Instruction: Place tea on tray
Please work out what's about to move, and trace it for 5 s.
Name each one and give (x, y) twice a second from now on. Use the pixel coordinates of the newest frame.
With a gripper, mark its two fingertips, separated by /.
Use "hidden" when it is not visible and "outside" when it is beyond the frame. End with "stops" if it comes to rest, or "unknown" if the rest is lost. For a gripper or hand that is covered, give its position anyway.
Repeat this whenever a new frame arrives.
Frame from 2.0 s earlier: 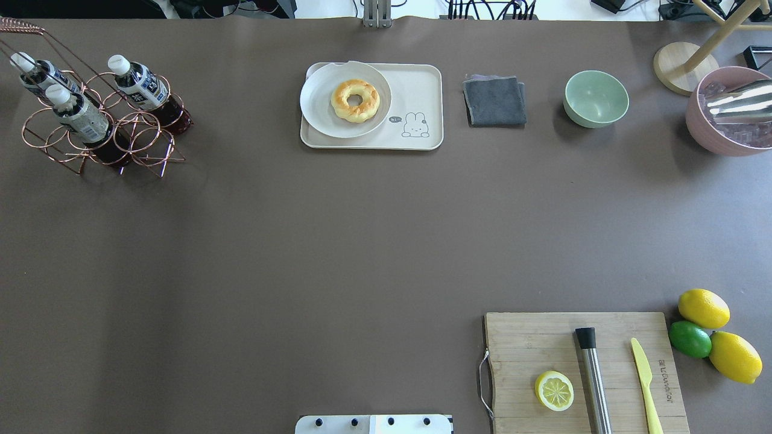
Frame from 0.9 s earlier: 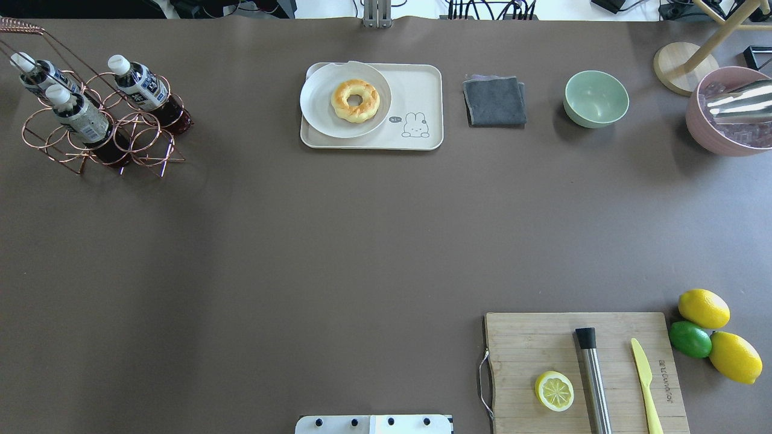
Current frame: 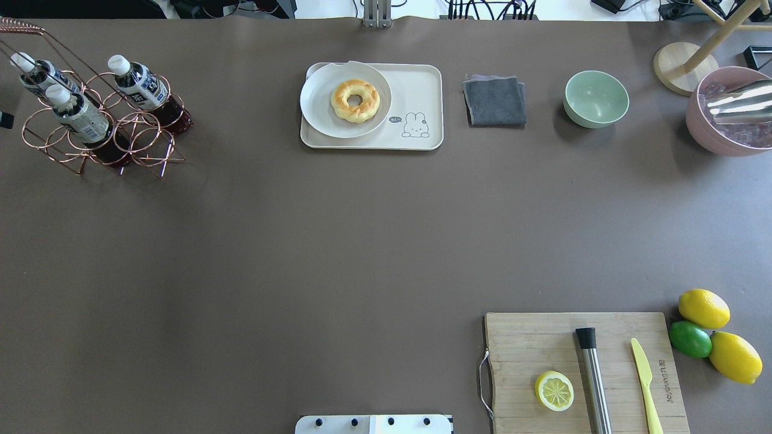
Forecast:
tea bottle with white cap: (90, 127) (90, 127) (90, 127) (90, 127) (85, 121) (77, 114) (69, 106) (51, 97) (112, 124) (207, 166) (333, 208)
robot's left gripper: outside/(14, 121) (20, 100)/(69, 107) (37, 96)/(80, 103) (48, 97)/(77, 102) (55, 98)/(73, 101) (49, 88)/(66, 91) (22, 74)/(40, 77) outside (15, 75)/(34, 75) (169, 132)/(191, 131) (310, 180)/(332, 178)

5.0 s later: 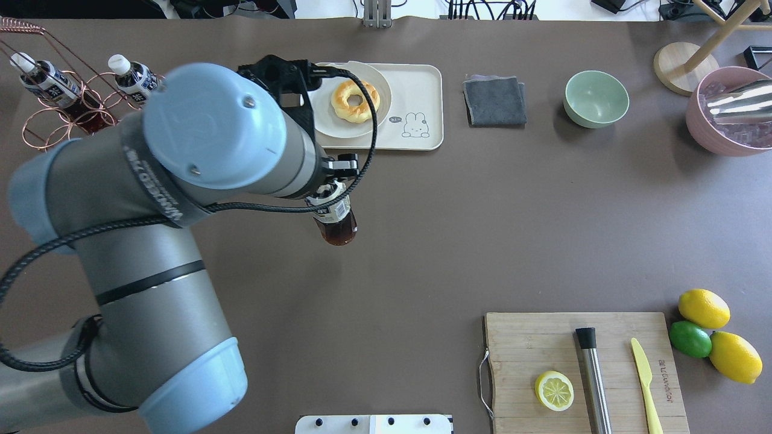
tea bottle with white cap: (332, 207) (364, 232) (368, 243) stops
robot's left gripper: (308, 179)/(330, 177) (349, 208)/(370, 207) (356, 218)/(377, 217) (357, 221)/(377, 220) (351, 222)/(383, 222) (328, 212)/(385, 211) (249, 168)/(308, 171) (140, 131)/(195, 142) (33, 114)/(83, 130) (3, 113)/(52, 130) outside/(44, 136)
robot's right gripper: outside outside outside outside outside outside (720, 163)/(761, 157) (576, 176)/(623, 174) (444, 204)/(499, 204) (375, 227)/(431, 221) (347, 229)/(401, 221)

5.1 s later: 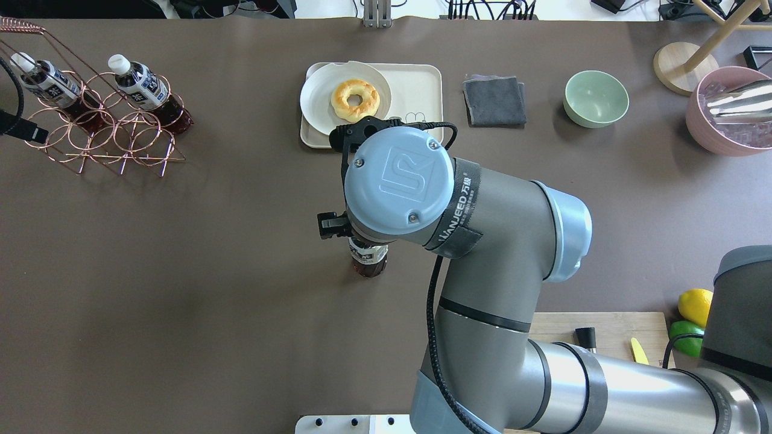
tea bottle with white cap: (368, 246) (368, 246) (368, 243) (383, 192) (400, 118) (413, 79) (417, 71) (418, 74) stops
robot's left gripper: outside/(43, 136) outside/(43, 136) outside/(42, 136) outside/(32, 135) outside outside outside outside outside outside outside
robot's right gripper: (343, 230)/(396, 222) (343, 236)/(384, 228) (354, 233)/(374, 230) (367, 180)/(387, 176) (393, 95)/(413, 91) (406, 42)/(424, 39) (409, 43)/(426, 40) (410, 47)/(427, 44) (409, 51)/(426, 48) (408, 46)/(448, 41) (517, 38)/(566, 33)

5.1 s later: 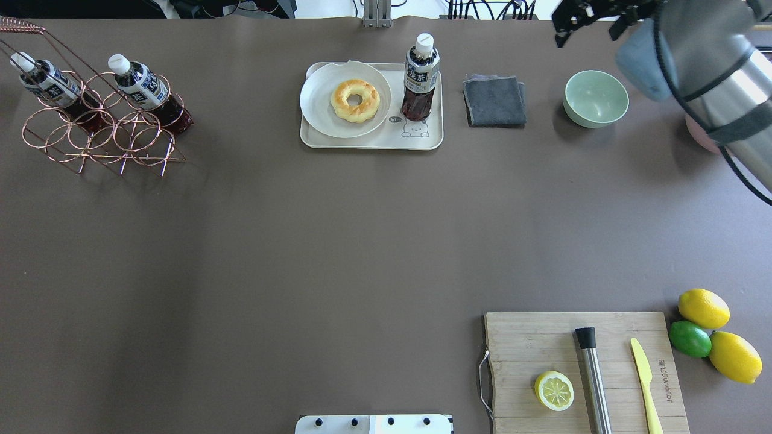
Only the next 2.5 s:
robot's right gripper: (556, 45)/(606, 38) (718, 102)/(766, 90) outside outside stops

